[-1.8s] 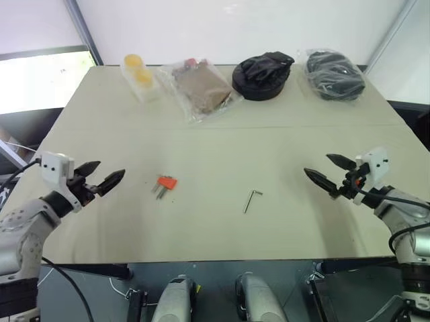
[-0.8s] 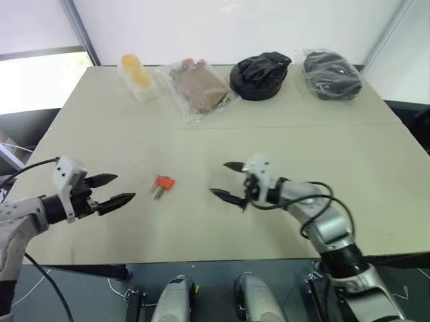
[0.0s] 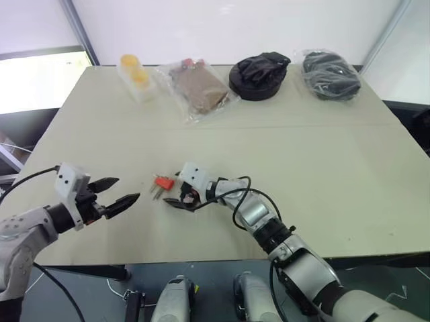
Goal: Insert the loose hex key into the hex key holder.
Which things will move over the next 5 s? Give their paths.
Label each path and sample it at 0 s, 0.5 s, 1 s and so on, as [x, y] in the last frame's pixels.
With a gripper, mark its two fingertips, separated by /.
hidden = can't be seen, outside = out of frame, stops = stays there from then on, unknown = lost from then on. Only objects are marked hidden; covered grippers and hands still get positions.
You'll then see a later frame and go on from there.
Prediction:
orange hex key holder: [163, 184] [159, 185] [167, 172] [176, 153] [182, 144] [186, 142] [186, 142] [188, 142] [188, 140] [185, 150] [184, 157]
left gripper: [120, 179]/[140, 193] [120, 177]/[142, 191] [128, 176]/[147, 190] [156, 155]/[171, 169] [179, 138]/[193, 151] [188, 139]/[198, 147] [187, 137]/[199, 147] [194, 139]/[200, 144] [196, 138]/[200, 141] [193, 149]/[196, 151] [191, 157]/[195, 160]
right gripper: [163, 199]/[175, 174] [162, 191]/[169, 178] [173, 175]/[176, 165] [185, 157]/[183, 146] [193, 147]/[188, 135] [196, 146]/[191, 134] [198, 147]/[192, 134] [198, 146]/[194, 133] [202, 156]/[197, 133] [226, 177]/[232, 152] [237, 186]/[248, 168]

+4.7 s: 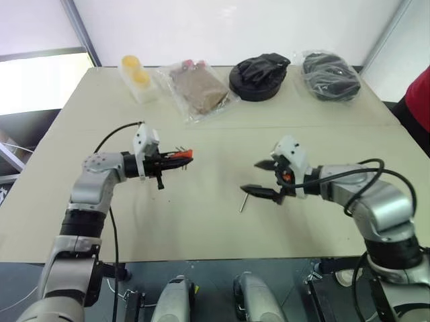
orange hex key holder: [183, 156] [184, 158] [186, 160] [188, 162] [183, 163] [199, 144] [206, 144] [207, 141] [207, 139] stops
silver hex key: [247, 198] hidden hidden hidden [220, 132] [217, 110] [210, 111] [211, 112] stops
left gripper: [190, 156]/[193, 159] [192, 157]/[195, 160] [193, 159]/[197, 162] [196, 160]/[200, 164] [191, 162]/[195, 165] [206, 144]/[210, 146] [213, 144]/[217, 146] [214, 141]/[218, 143] [215, 138]/[219, 141] [216, 135]/[220, 138] [215, 135]/[219, 137]
right gripper: [240, 187]/[254, 165] [235, 186]/[245, 170] [230, 185]/[236, 175] [224, 184]/[226, 179] [217, 129]/[219, 125] [212, 101]/[215, 99] [205, 101]/[208, 99] [206, 101]/[208, 99] [206, 102]/[209, 100] [208, 101]/[210, 99] [211, 101]/[214, 99]

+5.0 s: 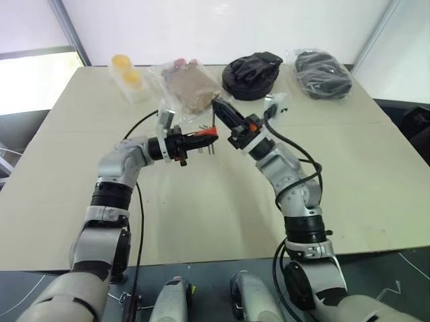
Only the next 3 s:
orange hex key holder: [207, 136] [207, 138] [206, 135] [204, 132] [200, 140] [193, 162] [194, 174]
silver hex key: [214, 113] [214, 118] [214, 117] [214, 116] [208, 140] [199, 163] [198, 172]
left gripper: [215, 135]/[219, 137] [215, 138]/[219, 140] [214, 135]/[218, 138] [213, 133]/[217, 135] [207, 140]/[211, 143] [196, 159]/[202, 163] [191, 166]/[200, 173]
right gripper: [211, 101]/[214, 99] [210, 107]/[213, 105] [211, 116]/[217, 111] [211, 124]/[221, 117] [216, 140]/[233, 126] [225, 161]/[239, 140] [222, 165]/[236, 143]

